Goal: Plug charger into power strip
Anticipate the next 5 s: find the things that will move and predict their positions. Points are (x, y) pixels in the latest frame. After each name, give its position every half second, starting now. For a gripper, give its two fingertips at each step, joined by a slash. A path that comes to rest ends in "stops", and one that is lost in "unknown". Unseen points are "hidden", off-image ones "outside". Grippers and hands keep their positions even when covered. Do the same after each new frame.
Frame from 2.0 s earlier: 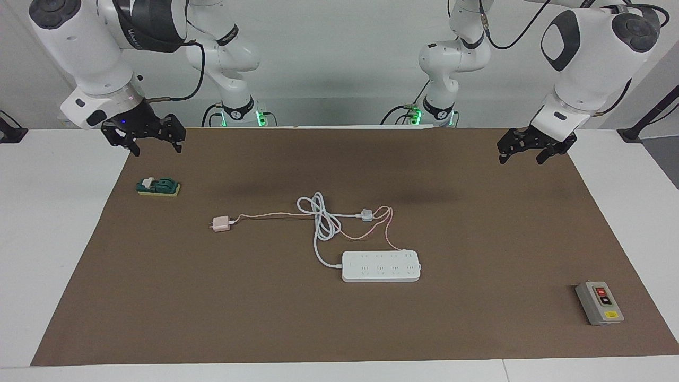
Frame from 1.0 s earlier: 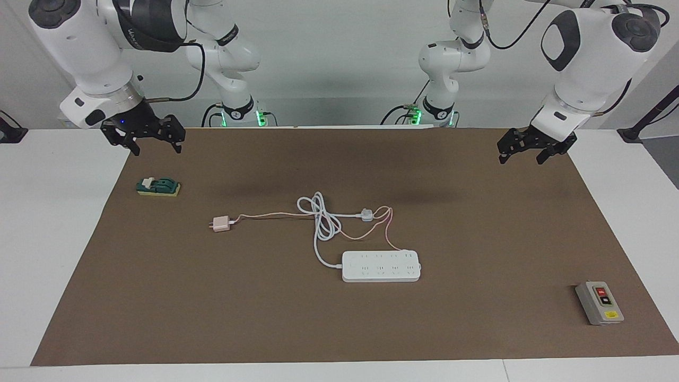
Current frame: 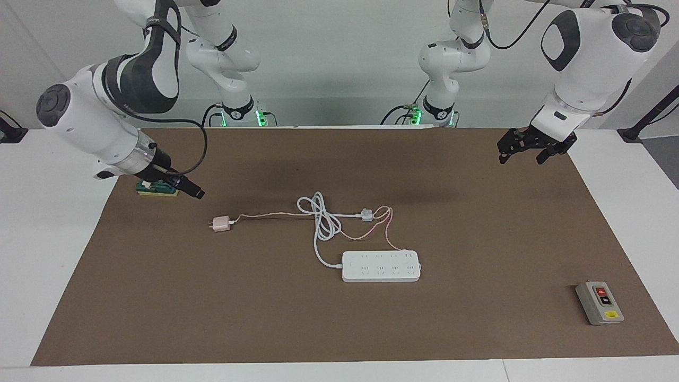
pink charger with cable: (221, 224) (221, 224) (221, 224) (221, 224) (221, 223) (221, 222) (222, 220) (225, 216) (233, 212) (286, 191) (347, 182)
robot's left gripper: (504, 161)/(538, 161) (504, 160)/(538, 160) (498, 160)/(531, 163) (477, 176)/(503, 184) (454, 174)/(475, 185) (440, 170)/(457, 184) (420, 165)/(435, 182) (405, 168)/(414, 185) (387, 173)/(393, 190) (388, 173)/(387, 193) (384, 193)/(381, 212)
robot's right gripper: (179, 182)/(201, 195) (197, 197)/(205, 218) (204, 202)/(208, 225) (214, 202)/(219, 226) (216, 207)/(220, 231) (217, 209)/(221, 232) (221, 214)/(223, 228) (223, 215)/(226, 226) (231, 209)/(234, 222) (281, 188)/(285, 202) (341, 176)/(345, 191)

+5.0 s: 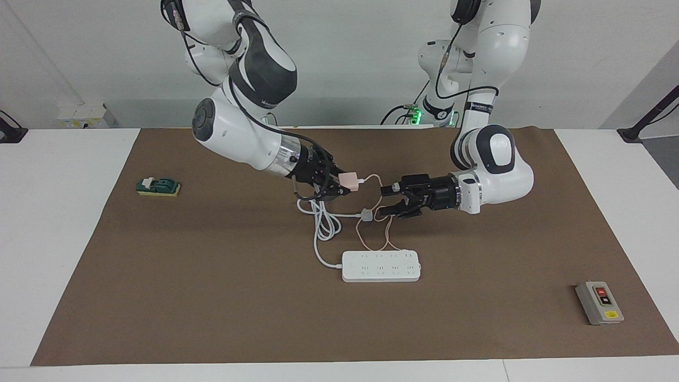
pink charger with cable: (348, 181) (352, 181) (352, 182) (351, 184) (351, 184) (351, 184) (353, 184) (363, 187) (388, 194) (413, 202) (428, 215)
robot's left gripper: (383, 193)/(381, 212) (356, 176)/(354, 197) (354, 171)/(352, 192) (357, 172)/(355, 191) (354, 173)/(351, 186) (351, 177)/(350, 182) (352, 181)/(352, 182) (364, 186)/(364, 187) (392, 193)/(392, 193) (416, 199)/(416, 200) (432, 214)/(433, 215)
robot's right gripper: (342, 176)/(345, 191) (347, 176)/(351, 191) (346, 176)/(349, 192) (345, 177)/(348, 193) (345, 177)/(348, 193) (345, 177)/(348, 193) (347, 177)/(349, 192) (340, 173)/(345, 202) (287, 180)/(291, 210) (230, 179)/(247, 199) (199, 191)/(229, 197)

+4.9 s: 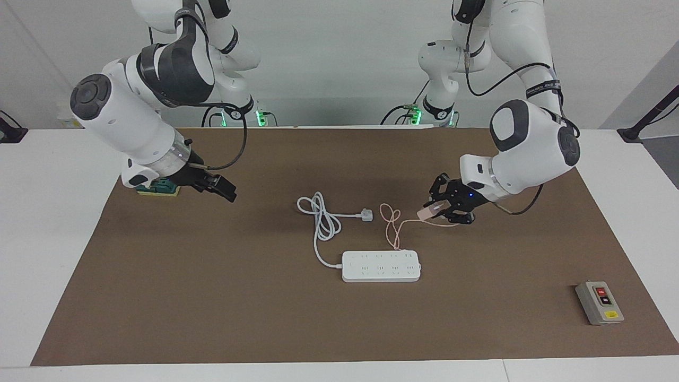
pink charger with cable: (428, 212) (428, 236) (426, 248) (421, 252) (418, 255) (413, 254) (413, 254) (411, 252) stops
robot's left gripper: (431, 212)/(431, 212) (432, 238)/(432, 238) (431, 248)/(431, 249) (424, 254)/(424, 254) (421, 256)/(421, 256) (416, 255)/(416, 256) (417, 255)/(417, 255) (414, 253)/(414, 254) stops
robot's right gripper: (203, 189)/(232, 198) (167, 189)/(203, 189) (144, 159)/(183, 157) (140, 151)/(179, 149) (141, 149)/(179, 147) stops

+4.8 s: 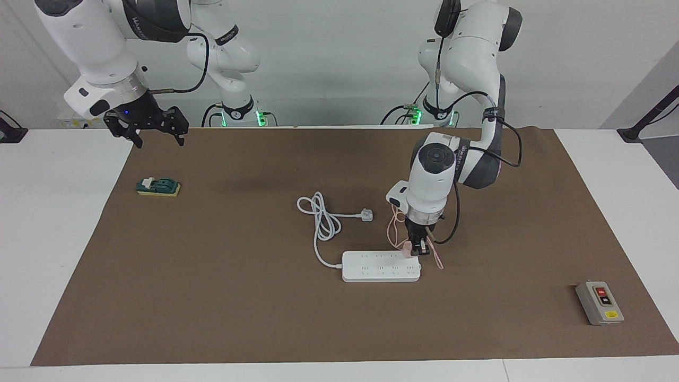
robot's left gripper: (413, 250)/(413, 251) (413, 250)/(413, 250) (413, 250)/(413, 251) (412, 251)/(412, 251) (412, 252)/(412, 253) (412, 253)/(412, 253) (411, 253)/(412, 253) (399, 246)/(403, 263) (415, 207)/(432, 237) (473, 163)/(508, 182) (513, 156)/(550, 154)

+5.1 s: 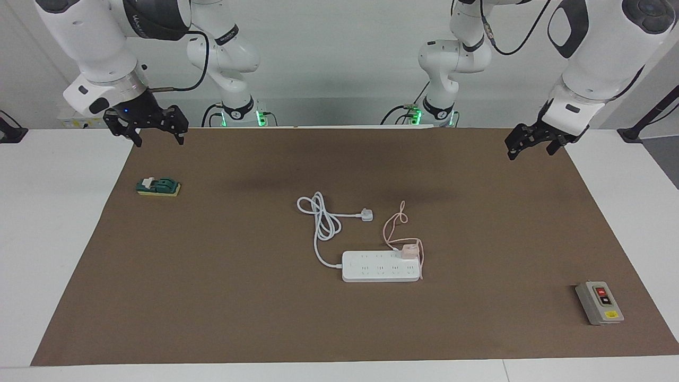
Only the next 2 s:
robot's left gripper: (513, 156)/(549, 151) (511, 141)/(547, 137) (523, 123)/(555, 118) (514, 143)/(547, 138) (513, 142)/(546, 138)

